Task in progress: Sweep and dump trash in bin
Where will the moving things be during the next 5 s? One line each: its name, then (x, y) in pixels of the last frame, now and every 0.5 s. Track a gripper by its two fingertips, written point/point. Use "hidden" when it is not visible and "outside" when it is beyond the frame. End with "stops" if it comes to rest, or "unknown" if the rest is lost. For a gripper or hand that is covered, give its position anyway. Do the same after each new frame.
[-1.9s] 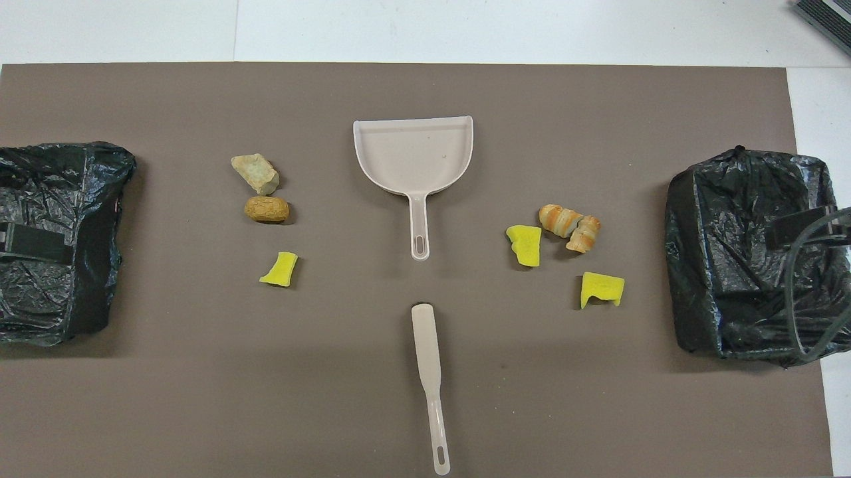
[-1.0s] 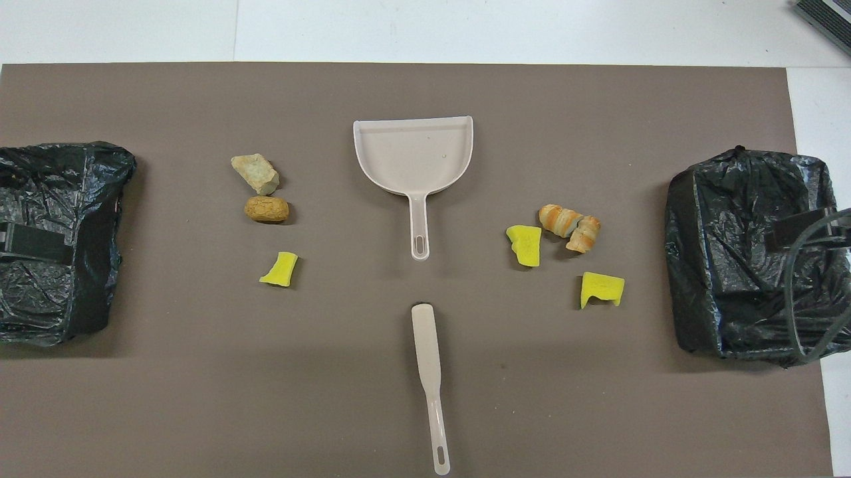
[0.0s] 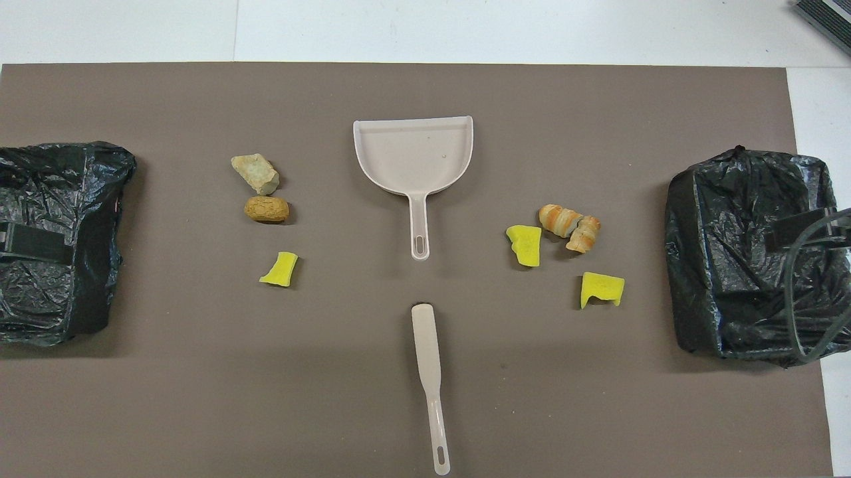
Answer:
robot's right gripper: (850, 242)/(772, 242) (850, 242)/(772, 242) (850, 242)/(772, 242) (847, 242)/(769, 243) (797, 239)/(725, 244) (699, 208)/(632, 214) (573, 187)/(515, 189) (479, 190)/(428, 190) (430, 207)/(401, 208) (431, 216)/(406, 217) (429, 222)/(413, 223)

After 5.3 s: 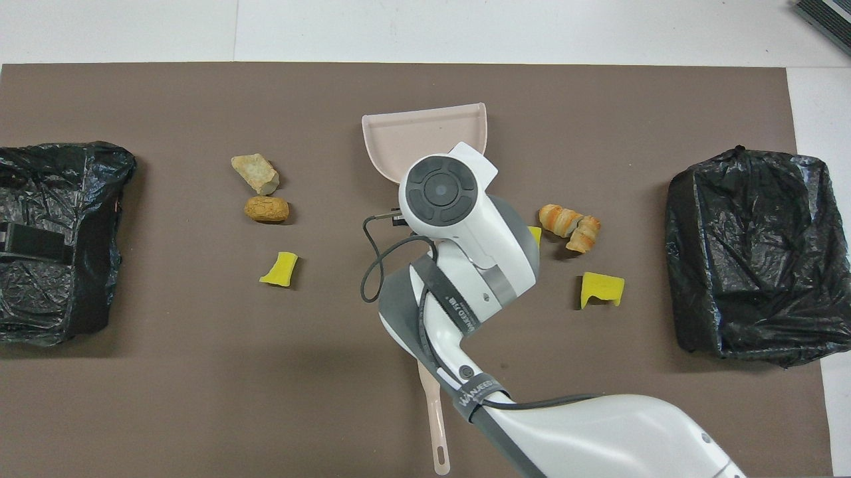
beige dustpan: (429, 159) (480, 151) (519, 157) (531, 178) (527, 198) (531, 207) (536, 213) (540, 217) (540, 219) (540, 220) (516, 226)
beige hand brush: (431, 382) (431, 382) (431, 382) (431, 382) (431, 382) (431, 382) (431, 382) (431, 382) (425, 380) (414, 375) (360, 341)
robot's left gripper: (60, 254)/outside (60, 254)/outside (61, 255)/outside (66, 257)/outside (200, 298)/(126, 288) (354, 361)/(293, 353) (432, 382)/(379, 378) (453, 408)/(403, 402) (441, 418)/(412, 414) (418, 409)/(404, 408) (382, 380)/(366, 380)
robot's right gripper: (441, 218)/(424, 219) (516, 193)/(498, 197) (582, 193)/(568, 204) (607, 198)/(599, 212) (606, 212)/(599, 227) (615, 212)/(610, 228) (616, 217)/(612, 233) (620, 218)/(616, 235) (620, 222)/(616, 238) (619, 222)/(616, 239) (597, 222)/(594, 239)

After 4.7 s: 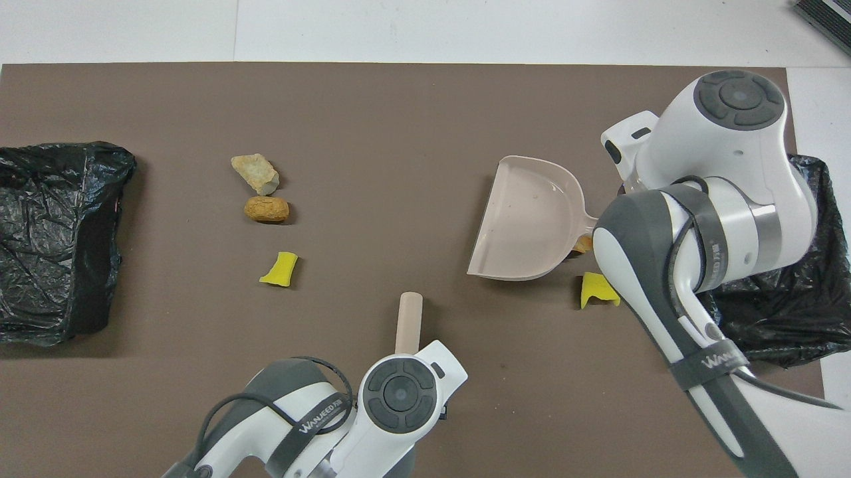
beige dustpan: (540, 220) (504, 229) (481, 238) (473, 250) (468, 261) stops
beige hand brush: (406, 373) (336, 324) (251, 270) (205, 246) (210, 273) (237, 291) (306, 302) (372, 316) (355, 297) (320, 273) (236, 216)
yellow sponge scrap: (279, 270) (279, 270) (279, 270) (279, 270) (279, 270) (279, 270) (335, 269) (394, 275) stops
robot's left gripper: (408, 407)/(393, 406) (353, 360)/(337, 360) (250, 305)/(234, 305) (195, 272)/(180, 272) (213, 313)/(199, 314) (250, 321)/(236, 323) (316, 330)/(303, 332) (385, 348)/(372, 350) (412, 344)/(398, 346) (312, 296)/(297, 298) (225, 247)/(210, 247)
robot's right gripper: (619, 222)/(615, 239) (581, 228)/(578, 244) (547, 234)/(546, 251) (545, 239)/(545, 256) (536, 244)/(538, 260) stops

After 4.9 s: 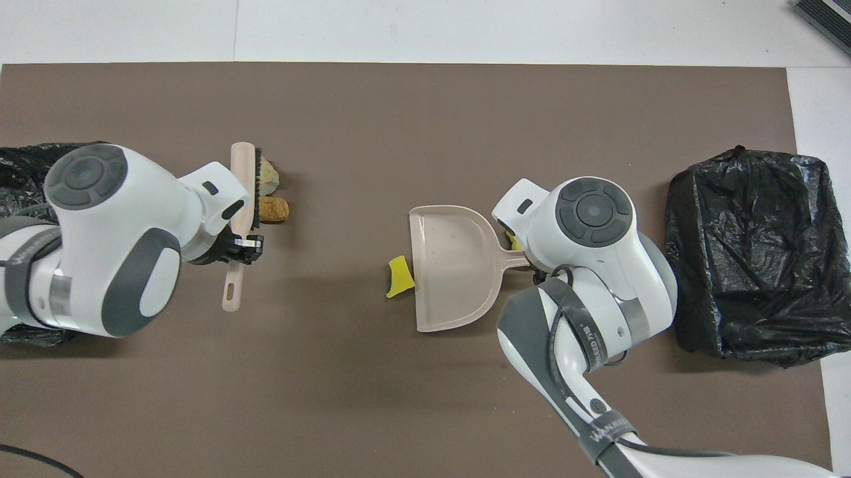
beige dustpan: (463, 266) (463, 266) (463, 265) (456, 264) (441, 263) (434, 263) (433, 263) (433, 263) (444, 272) (446, 272) (460, 267)
beige hand brush: (239, 219) (223, 203) (232, 208) (294, 250) (365, 290) (386, 301) (339, 238) (316, 201) (334, 247) (364, 272) (378, 290)
pale bread chunk: (255, 173) (255, 173) (272, 177) (328, 189) (372, 197) (371, 197) (371, 197) (371, 197) (386, 208) (415, 222) (451, 229)
brown oval nugget: (267, 210) (267, 210) (277, 211) (325, 224) (392, 249) (419, 261) (417, 262) (416, 262) (428, 269) (430, 270) (443, 266)
yellow sponge scrap: (400, 276) (400, 276) (400, 276) (394, 273) (403, 281) (425, 295) (425, 296) (424, 296) (432, 305) (433, 306) (447, 302)
robot's left gripper: (246, 256)/(231, 256) (211, 224)/(197, 223) (238, 247)/(224, 247) (304, 285)/(291, 285) (372, 322)/(358, 321) (389, 336)/(375, 334) (324, 271)/(310, 268) (315, 235)/(302, 232) (329, 278)/(316, 274) (361, 317)/(349, 311) (363, 330)/(349, 325)
robot's right gripper: (534, 247)/(535, 263) (534, 247)/(536, 264) (534, 247)/(536, 264) (525, 250)/(525, 267) (513, 253)/(513, 270) (506, 255)/(506, 271) (505, 255)/(505, 271) (505, 255)/(505, 272) (518, 271)/(516, 287) (518, 277)/(515, 293) (532, 267)/(530, 283)

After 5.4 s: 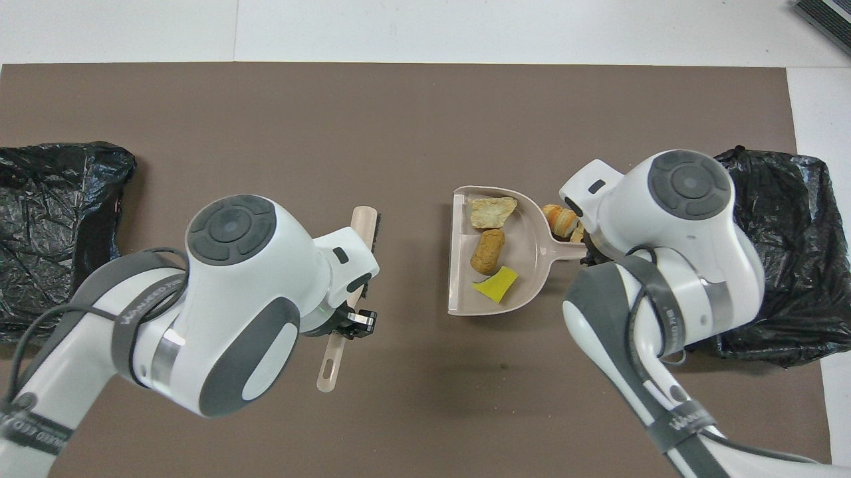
beige dustpan: (507, 251) (603, 244) (719, 263) (772, 270) (840, 264) (845, 260) (844, 250) (846, 239) (846, 231) (844, 223) (839, 221)
beige hand brush: (348, 289) (350, 336) (357, 354) (359, 356) (367, 355) stops
pale bread chunk: (492, 212) (573, 202) (680, 218) (734, 225) (804, 222) (797, 227) (779, 233) stops
brown oval nugget: (488, 251) (579, 246) (690, 263) (743, 271) (803, 267) (783, 268) (757, 271) stops
yellow sponge scrap: (496, 284) (596, 280) (711, 297) (763, 306) (829, 300) (827, 296) (825, 286) (823, 277) (817, 273) (816, 275) (804, 281)
robot's left gripper: (346, 331)/(330, 329) (360, 372)/(344, 373) (364, 391)/(350, 391) (369, 389)/(355, 389) (374, 383)/(358, 383) (378, 352)/(328, 358) (318, 295)/(267, 301) (245, 270)/(190, 269) (183, 257)/(120, 256) (109, 264)/(36, 264) (98, 280)/(23, 280)
robot's right gripper: (591, 240)/(591, 257) (692, 218)/(696, 237) (813, 230)/(819, 249) outside outside outside outside outside outside outside outside

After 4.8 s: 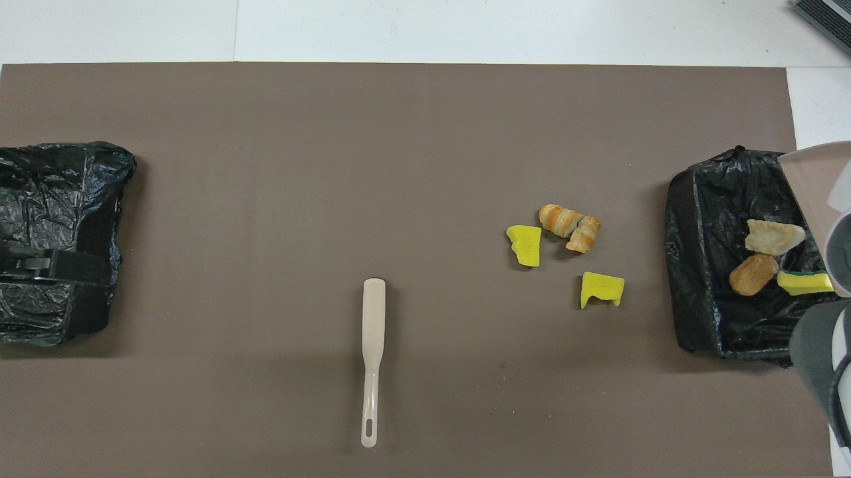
beige dustpan: (840, 219) (836, 226) (810, 235) (750, 230) (665, 210) (583, 190) (520, 176) (478, 168) (430, 165) (414, 159) (414, 159)
robot's right gripper: outside outside outside (844, 238)/(837, 260) (736, 259)/(720, 272) (612, 257)/(593, 262) (530, 236)/(512, 238) (446, 225)/(429, 224) (421, 212)/(403, 210) (436, 211)/(385, 207) (439, 285)/(385, 283)

